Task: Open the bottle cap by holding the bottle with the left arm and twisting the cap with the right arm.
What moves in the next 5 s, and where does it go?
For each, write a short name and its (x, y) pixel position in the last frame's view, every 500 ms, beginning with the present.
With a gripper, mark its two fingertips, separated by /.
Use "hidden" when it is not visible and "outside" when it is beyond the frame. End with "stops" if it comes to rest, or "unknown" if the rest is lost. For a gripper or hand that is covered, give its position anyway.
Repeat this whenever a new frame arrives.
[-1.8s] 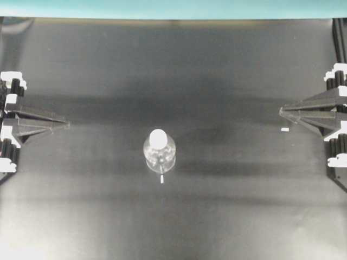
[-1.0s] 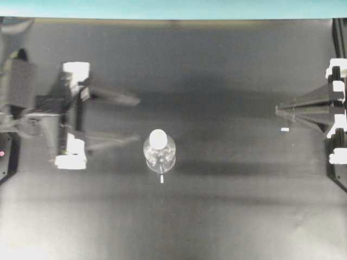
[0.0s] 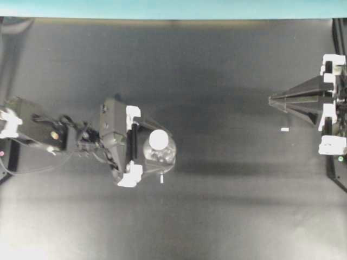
white bottle cap: (158, 139) (169, 149) (158, 143) (151, 138) (154, 136) (157, 134) (157, 134) (157, 135) (156, 135) (159, 133) (161, 134)
robot's left gripper: (179, 126)/(179, 163) (180, 145)/(180, 179) (165, 148)/(166, 180) (167, 150)/(166, 179) (173, 142)/(173, 171) (174, 138)/(174, 167) stops
robot's right gripper: (276, 104)/(276, 99) (274, 105)/(275, 101) (274, 106)/(275, 102) (269, 132)/(270, 125) (229, 143)/(246, 113) (152, 133)/(181, 112) (146, 122)/(177, 106) (146, 165)/(172, 145) (148, 151)/(174, 133) (151, 140)/(172, 126) (155, 142)/(165, 126)

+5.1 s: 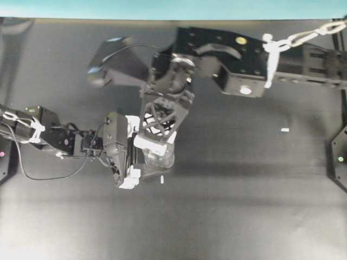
white bottle cap: (161, 134) (160, 133) (161, 142) (161, 140) (159, 139) (158, 138) (159, 137) (161, 137) (161, 140) (160, 144) (158, 144)
robot's right gripper: (155, 142)/(163, 125) (163, 143)/(161, 124) (167, 152)/(163, 133) (159, 166)/(156, 127) (147, 150)/(174, 123) (148, 146)/(182, 127) (149, 142)/(178, 125) (157, 141)/(173, 130) (159, 147)/(167, 130) (165, 152)/(160, 134) (165, 155)/(153, 139)

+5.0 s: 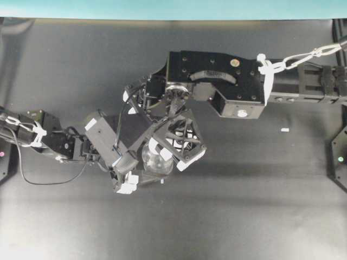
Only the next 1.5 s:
white bottle cap: (158, 144) (172, 148) (186, 153) (200, 157)
robot's right gripper: (165, 155)/(153, 139) (166, 154)/(155, 138) (171, 161)/(152, 125) (192, 155)/(178, 114)

